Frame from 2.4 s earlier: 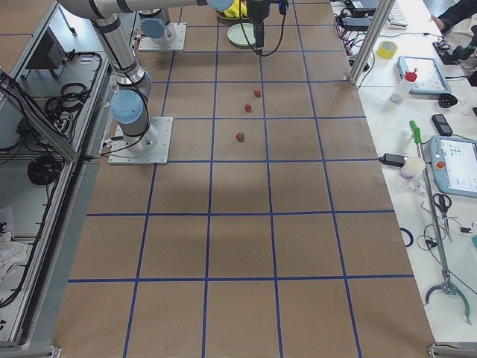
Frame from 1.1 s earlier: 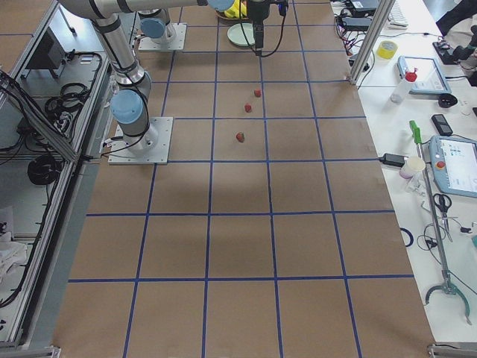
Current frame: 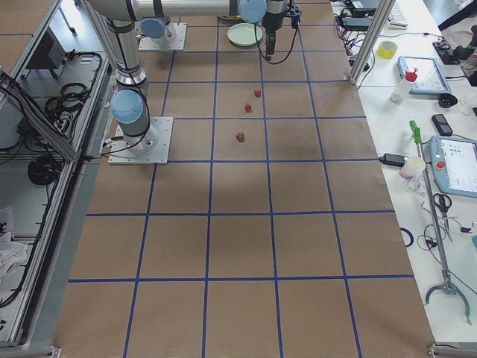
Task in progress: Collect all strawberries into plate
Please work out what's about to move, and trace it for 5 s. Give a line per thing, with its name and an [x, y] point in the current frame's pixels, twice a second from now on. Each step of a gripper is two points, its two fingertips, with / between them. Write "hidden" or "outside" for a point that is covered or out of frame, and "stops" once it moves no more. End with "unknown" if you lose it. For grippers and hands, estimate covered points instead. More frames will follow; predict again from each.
red strawberry: [257, 93] [257, 93] [257, 93] [257, 93] [256, 86] [255, 75] [251, 72] [245, 71] [239, 69] hidden hidden
robot's right gripper: [267, 46]/[267, 60] [261, 64]/[259, 77] [263, 79]/[260, 91] [259, 86]/[257, 97] [256, 91]/[256, 96] [258, 75]/[257, 79] [241, 63]/[241, 67] [238, 62]/[238, 69] [251, 59]/[249, 71] [256, 83]/[256, 95] [250, 100]/[251, 113]

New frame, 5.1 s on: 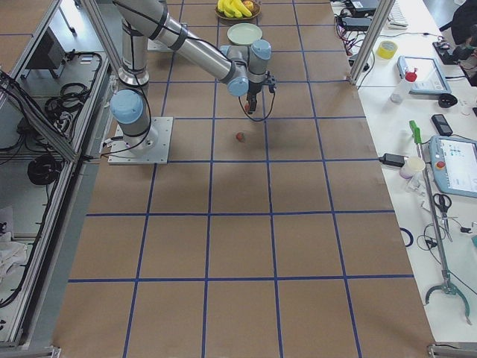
red strawberry: [248, 108] [252, 98] [255, 88] [252, 75] [246, 66] hidden hidden hidden hidden hidden hidden
robot's right gripper: [249, 101]/[250, 114] [247, 106]/[248, 113] [255, 96]/[255, 102] [254, 67]/[252, 74] [246, 62]/[244, 67] [248, 60]/[245, 69] [257, 70]/[255, 82] [257, 95]/[256, 107] [249, 115]/[248, 129] [244, 125]/[243, 139] [242, 133]/[241, 139]

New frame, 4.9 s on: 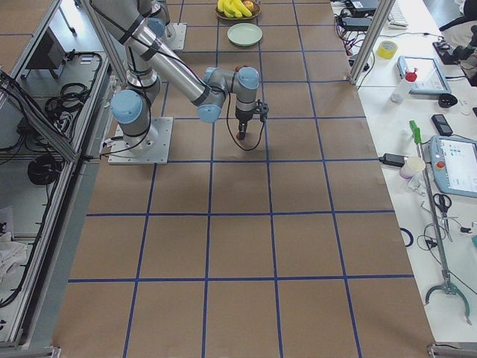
red strawberry: [240, 137] [243, 121] [247, 106] [248, 98] hidden hidden hidden hidden [252, 64] [255, 56] [256, 47]
robot's left gripper: outside outside outside outside outside outside outside outside outside outside/[247, 7] [252, 12]/[245, 19]
robot's right gripper: [242, 130]/[242, 140] [243, 133]/[243, 138] [249, 113]/[249, 118] [249, 82]/[248, 87] [247, 64]/[246, 69] [247, 55]/[245, 60] [247, 57]/[245, 64] [248, 53]/[246, 65] [255, 56]/[252, 69] [257, 51]/[255, 65] [257, 31]/[256, 44]

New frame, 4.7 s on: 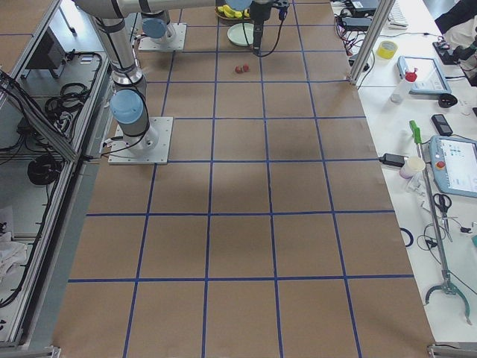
red strawberry: [256, 53] [255, 42] [256, 47] [258, 51] hidden hidden hidden hidden hidden hidden hidden
robot's left gripper: [251, 5]/[247, 13] [252, 18]/[244, 25] [256, 31]/[244, 35] [258, 38]/[245, 41] [259, 44]/[244, 46] [258, 45]/[244, 46] [258, 45]/[243, 45] [255, 47]/[244, 47] [253, 48]/[248, 48] [261, 42]/[255, 42] [261, 22]/[256, 23]
robot's right gripper: [258, 41]/[256, 54] [257, 30]/[256, 42] [260, 36]/[259, 49] stops

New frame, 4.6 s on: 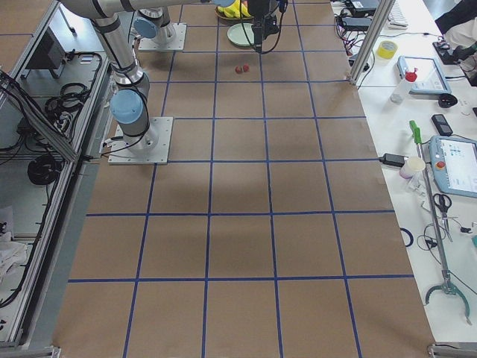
robot's left gripper: [262, 38]/[256, 39] [260, 20]/[255, 21] [250, 21]/[246, 22] [247, 25]/[243, 27] [251, 22]/[243, 27] [258, 15]/[250, 24] [257, 25]/[255, 36] [257, 41]/[258, 50] [249, 57]/[254, 66] [242, 60]/[247, 70] [244, 65]/[246, 69]

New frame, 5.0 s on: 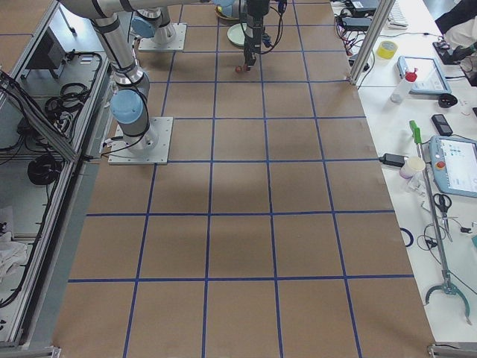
red strawberry: [247, 68] [256, 55] [259, 45] [252, 40] [246, 34] [240, 35] [238, 36] [238, 36] [238, 36] hidden hidden
robot's left gripper: [244, 65]/[246, 69] [253, 59]/[254, 63] [260, 38]/[261, 42] [253, 30]/[252, 34] [245, 31]/[244, 35] [247, 26]/[245, 33] [249, 28]/[251, 38] [243, 42]/[244, 53] [239, 52]/[239, 63] [237, 59]/[237, 69] [236, 60]/[236, 70]

